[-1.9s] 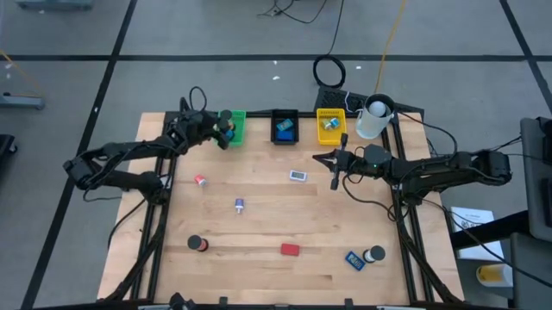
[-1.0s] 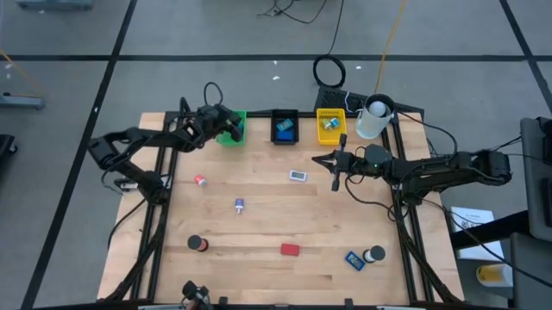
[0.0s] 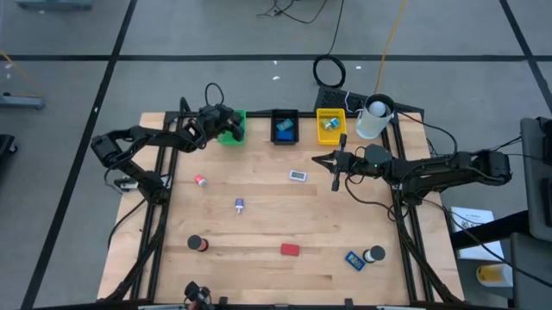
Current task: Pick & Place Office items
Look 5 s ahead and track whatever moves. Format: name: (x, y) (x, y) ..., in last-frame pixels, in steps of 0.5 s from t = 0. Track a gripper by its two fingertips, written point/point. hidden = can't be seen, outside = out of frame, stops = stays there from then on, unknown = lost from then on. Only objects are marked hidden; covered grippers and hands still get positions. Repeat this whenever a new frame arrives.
robot's left gripper: (234, 114)/(242, 121) (230, 113)/(243, 123) (228, 114)/(239, 123) (229, 112)/(236, 118) (228, 117)/(234, 125) (241, 154)/(241, 155) (236, 161)/(237, 163) stops
robot's right gripper: (313, 158)/(313, 158) (313, 158)/(313, 158) (313, 158)/(313, 158) (313, 158)/(313, 158) (313, 158)/(313, 158) (313, 157)/(313, 157) (314, 152)/(314, 151) (310, 166)/(310, 166) (314, 189)/(314, 188) (300, 226)/(301, 218) (291, 255)/(292, 237)

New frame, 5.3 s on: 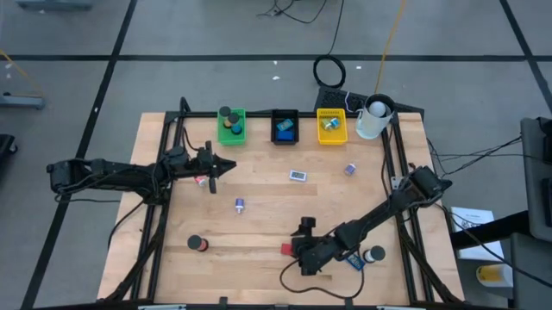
small red box: (290, 250) (290, 247) (288, 240) (285, 231) (285, 231) (285, 231) (285, 231) hidden hidden hidden hidden
robot's right gripper: (291, 256)/(292, 238) (295, 254)/(294, 242) (293, 243)/(293, 232) (289, 205)/(289, 197) (285, 236)/(283, 219) (285, 237)/(283, 224) (284, 236)/(282, 228) (278, 218)/(278, 210) (281, 230)/(280, 219) (278, 231)/(278, 217) (280, 232)/(279, 223)

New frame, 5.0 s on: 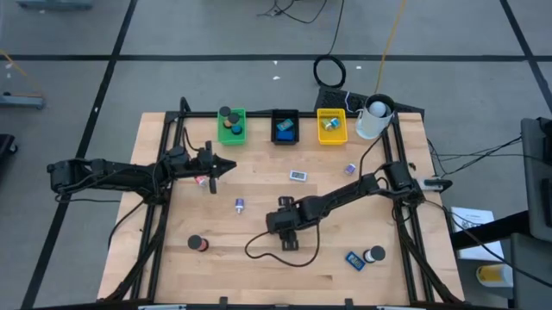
robot's left gripper: (237, 163)/(237, 165) (237, 163)/(237, 165) (237, 163)/(237, 165) (236, 162)/(237, 164) (236, 162)/(237, 164) (237, 166)/(237, 169) (240, 169)/(240, 169) (242, 181)/(243, 184) (239, 189)/(248, 201) (233, 196)/(243, 209) (236, 199)/(240, 206)
robot's right gripper: (280, 232)/(279, 223) (279, 224)/(279, 215) (281, 146)/(284, 139) (285, 127)/(289, 121) (283, 128)/(288, 121) (285, 125)/(291, 116) (309, 138)/(309, 138) (322, 140)/(322, 140) stops

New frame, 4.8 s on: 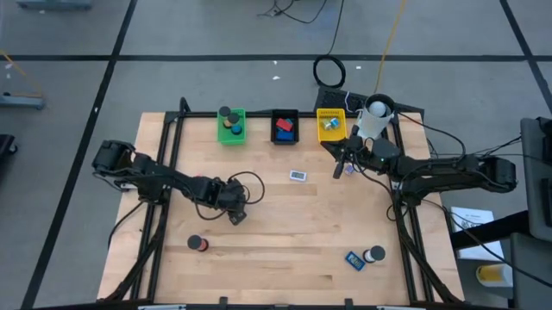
robot's left gripper: (234, 198)/(240, 207) (240, 198)/(244, 205) (280, 182)/(282, 190) (293, 183)/(294, 190) (290, 185)/(291, 194) (278, 182)/(278, 196) (268, 178)/(268, 182) (255, 174)/(255, 174) (241, 170)/(241, 172) stops
robot's right gripper: (322, 141)/(322, 141) (322, 141)/(322, 141) (321, 141)/(321, 141) (321, 142)/(321, 142) (321, 142)/(321, 142) (320, 148)/(320, 147) (317, 152)/(319, 146) (316, 150)/(317, 149) (306, 166)/(306, 165) (299, 185)/(302, 175) (294, 194)/(296, 178)

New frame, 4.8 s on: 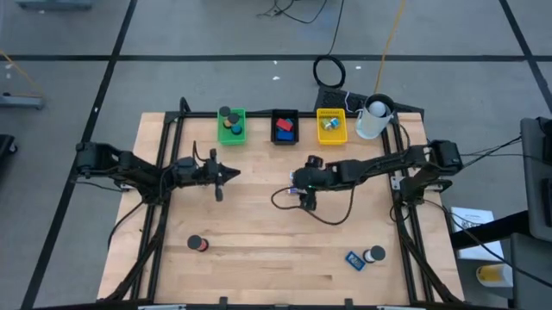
robot's right gripper: (295, 192)/(298, 176) (291, 195)/(292, 179) (291, 194)/(291, 181) (291, 194)/(291, 186) (292, 190)/(292, 183) (321, 130)/(326, 125) (322, 126)/(327, 123) (320, 125)/(325, 123) (320, 131)/(326, 129) stops

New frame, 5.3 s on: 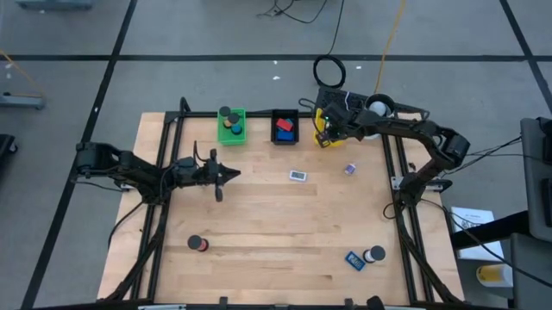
robot's left gripper: (241, 172)/(241, 173) (241, 172)/(241, 173) (241, 172)/(241, 174) (242, 177)/(242, 179) (257, 190)/(257, 190) (259, 201)/(258, 203) (238, 216)/(236, 228) (204, 221)/(210, 242) (194, 228)/(201, 245) (197, 231)/(203, 249) (195, 236)/(200, 249)
robot's right gripper: (332, 133)/(335, 132) (336, 137)/(336, 137) (333, 132)/(333, 132) (327, 146)/(328, 146) (331, 157)/(331, 157) (330, 163)/(330, 163) stops

